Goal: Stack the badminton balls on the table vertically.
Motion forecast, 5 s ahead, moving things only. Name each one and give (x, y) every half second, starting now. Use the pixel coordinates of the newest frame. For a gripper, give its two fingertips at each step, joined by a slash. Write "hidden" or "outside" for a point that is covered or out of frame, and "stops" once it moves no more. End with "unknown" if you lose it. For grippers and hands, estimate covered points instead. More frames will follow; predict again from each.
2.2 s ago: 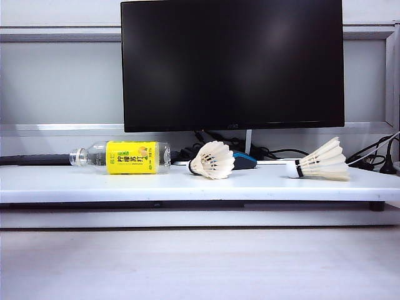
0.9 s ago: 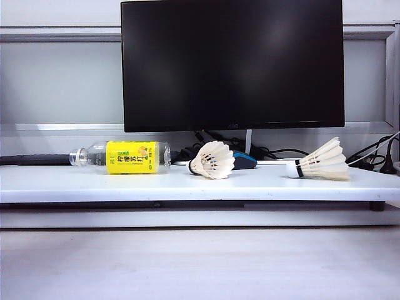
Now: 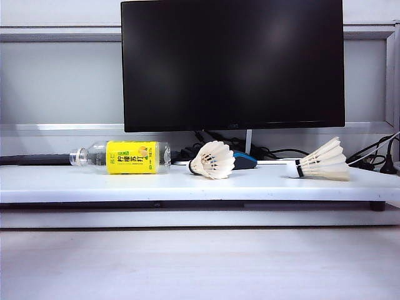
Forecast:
robot's left gripper: outside outside outside outside (11, 46)/(9, 6) (36, 102)/(44, 74) (47, 111)/(57, 86) stops
robot's right gripper: outside (393, 36)/outside (323, 95)/(329, 99) (311, 103)/(317, 103) (301, 132)/(304, 129) (296, 154)/(299, 150) (286, 145)/(289, 141) (279, 147)/(282, 146) (281, 147)/(283, 146) (281, 160)/(284, 158) (290, 161)/(293, 159)

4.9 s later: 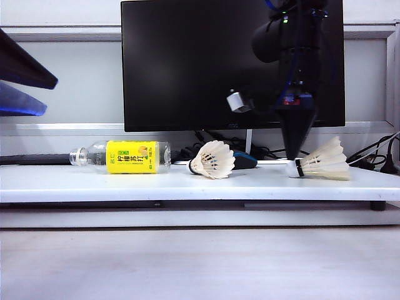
white feather shuttlecock: (321, 163) (321, 163) (320, 162) (303, 161) (282, 159) (284, 159) (296, 159) (296, 159) (292, 158) (277, 150) (277, 86)
robot's left gripper: (47, 112)/(56, 86) (47, 112)/(56, 86) (47, 112)/(56, 86) (47, 112)/(56, 86) (48, 111)/(56, 85) (48, 111)/(56, 85) (48, 110)/(56, 85) (49, 108)/(56, 81) (49, 107)/(56, 81) (49, 107)/(56, 81) (50, 104)/(57, 78)
robot's right gripper: (289, 161)/(292, 159) (288, 169)/(291, 166) (294, 181)/(297, 178) (280, 179)/(283, 177) (242, 158)/(250, 157) (261, 150)/(268, 149) (277, 156)/(280, 152) (272, 166)/(274, 161) (267, 176)/(268, 172) (254, 169)/(258, 166) (240, 89)/(247, 89)

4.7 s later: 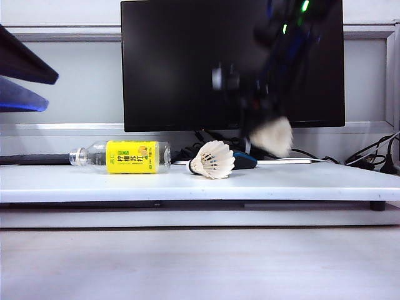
white feather shuttlecock: (269, 136) (281, 55) hidden hidden hidden (339, 57) (298, 122) (291, 148) (289, 152) stops
robot's right gripper: (240, 143)/(246, 141) (242, 41)/(249, 44) outside outside outside (314, 25)/(326, 29) (279, 93)/(290, 95) (276, 121)/(287, 123) (274, 127)/(285, 129) (270, 128)/(280, 129) (267, 128)/(278, 130)

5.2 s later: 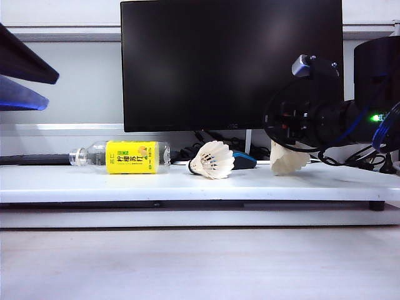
white feather shuttlecock: (288, 154) (292, 146) (292, 143) (287, 153) (287, 155) (292, 157) (298, 159) stops
robot's left gripper: (49, 105)/(57, 80) (49, 106)/(57, 81) (49, 107)/(57, 82) (51, 103)/(57, 76) (51, 101)/(57, 74) (52, 100)/(57, 71) (52, 98)/(57, 69) (51, 103)/(57, 76) (50, 105)/(57, 79) (49, 106)/(57, 79) (64, 59)/(76, 27)
robot's right gripper: (267, 129)/(278, 130) (270, 126)/(281, 127) (280, 118)/(294, 120) (274, 129)/(288, 130) (268, 131)/(283, 131) (269, 130)/(287, 130) (270, 128)/(295, 127) (289, 25)/(324, 31) (267, 24)/(298, 36) (252, 105)/(291, 120) (251, 117)/(289, 130)

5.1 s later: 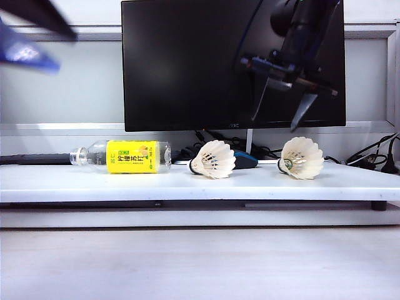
white feather shuttlecock: (300, 159) (300, 159) (300, 159) (300, 159) (300, 159) (300, 159) (300, 159) (300, 159) (297, 159) (292, 123) (287, 87)
robot's left gripper: (63, 69)/(77, 41) (71, 91)/(89, 70) (66, 96)/(83, 75) stops
robot's right gripper: (251, 119)/(290, 132) (254, 135)/(294, 147) (260, 156)/(299, 164) (267, 157)/(299, 164) (269, 162)/(297, 168) (270, 162)/(295, 168) (269, 164)/(294, 169) (275, 171)/(290, 174) (272, 170)/(285, 173) (264, 150)/(276, 153) (265, 82)/(276, 84)

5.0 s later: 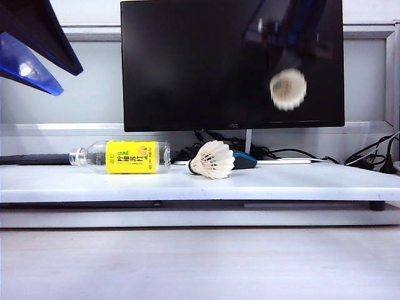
white feather shuttlecock: (288, 89) (279, 57) (277, 40) (312, 34) (328, 54) (305, 124) (294, 136) (293, 150) (294, 152) stops
robot's left gripper: (67, 96)/(84, 75) (68, 96)/(83, 77) (69, 95)/(84, 76) (69, 95)/(84, 76) (68, 96)/(83, 77) (70, 95)/(85, 73) (77, 88)/(92, 66) (78, 87)/(94, 65) (78, 87)/(94, 65) (78, 87)/(94, 65) (83, 82)/(98, 61)
robot's right gripper: (265, 86)/(276, 88) (260, 49)/(271, 50) (252, 31)/(263, 32) outside (323, 22)/(338, 24) (295, 98)/(308, 99) (283, 112)/(296, 113) (281, 127)/(294, 128) (278, 131)/(295, 132) (274, 136)/(300, 137) (273, 74)/(302, 78)

